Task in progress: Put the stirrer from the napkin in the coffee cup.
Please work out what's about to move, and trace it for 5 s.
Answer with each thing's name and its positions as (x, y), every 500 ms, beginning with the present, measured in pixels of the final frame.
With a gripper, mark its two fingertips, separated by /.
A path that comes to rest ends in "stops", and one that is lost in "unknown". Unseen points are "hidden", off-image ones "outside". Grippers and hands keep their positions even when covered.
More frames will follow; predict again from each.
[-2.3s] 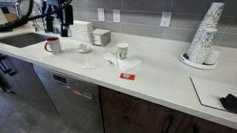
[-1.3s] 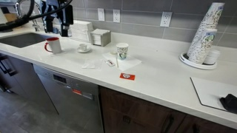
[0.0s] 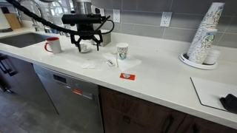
gripper: (98, 50)/(81, 51) (102, 55)/(87, 56) (103, 55)/(87, 56) (106, 54)/(91, 55) (114, 57)/(100, 58) (118, 60)/(105, 60) (122, 61)/(109, 62) (123, 62)/(112, 62) (121, 63)/(115, 62) (119, 63)/(116, 62) (118, 63)/(117, 62)

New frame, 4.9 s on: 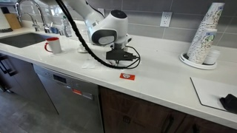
wooden stirrer: (117, 62) (117, 62) (114, 58) (112, 51) (117, 46) (120, 44) (120, 43) (121, 44) (122, 46) stops
gripper: (118, 63)/(117, 62) (118, 62)/(117, 62) (114, 57)/(114, 57) (110, 47)/(109, 47) (117, 43)/(116, 43) (120, 42)/(119, 42) (120, 41)/(119, 41) (121, 41)/(120, 41) (122, 44)/(122, 44) stops

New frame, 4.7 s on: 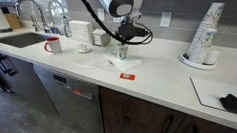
gripper: (123, 44)/(122, 44) (124, 44)/(123, 44) (126, 44)/(119, 44) (131, 40)/(118, 39) (130, 35)/(117, 34) (120, 32)/(106, 31) (116, 31)/(102, 30) (114, 31)/(100, 30) (106, 33)/(92, 32) (102, 35)/(89, 35) (101, 36)/(88, 35)

